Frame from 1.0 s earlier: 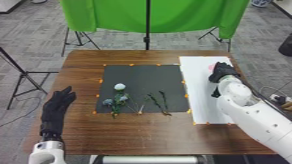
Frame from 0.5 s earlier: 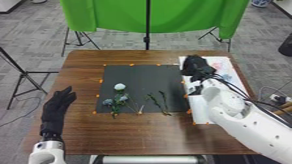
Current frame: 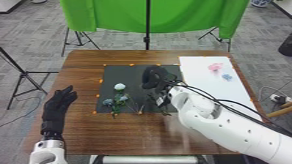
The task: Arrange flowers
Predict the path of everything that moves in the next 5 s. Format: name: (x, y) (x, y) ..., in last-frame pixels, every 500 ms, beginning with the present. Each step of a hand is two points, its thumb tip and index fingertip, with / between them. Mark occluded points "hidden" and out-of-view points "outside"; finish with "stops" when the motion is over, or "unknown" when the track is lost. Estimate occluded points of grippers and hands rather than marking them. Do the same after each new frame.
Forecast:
blue-gray flower head: hidden (139, 93) (139, 100) stops
light blue flower head: (227, 77) (227, 77) (227, 77) (227, 77) hidden hidden hidden (154, 82) (156, 91) (157, 92) (158, 93)
right robot hand: (143, 87)/(144, 83) (138, 93)/(141, 89) (139, 90)/(145, 84) (193, 71)/(202, 70) (219, 65)/(226, 65) (220, 70)/(219, 66) (201, 74)/(197, 71) (154, 79)/(157, 83) (155, 87)/(159, 91) (166, 75)/(170, 74) (178, 63)/(181, 57)

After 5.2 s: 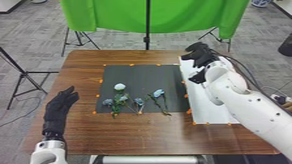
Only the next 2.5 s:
pink flower head: hidden (215, 68) (211, 71) (198, 76) (186, 85) (174, 94)
right robot hand: (182, 58)/(186, 50) (208, 68)/(211, 58) (212, 74)/(213, 70) (198, 79)/(200, 73) (186, 86)/(190, 81) (174, 94)/(179, 88)

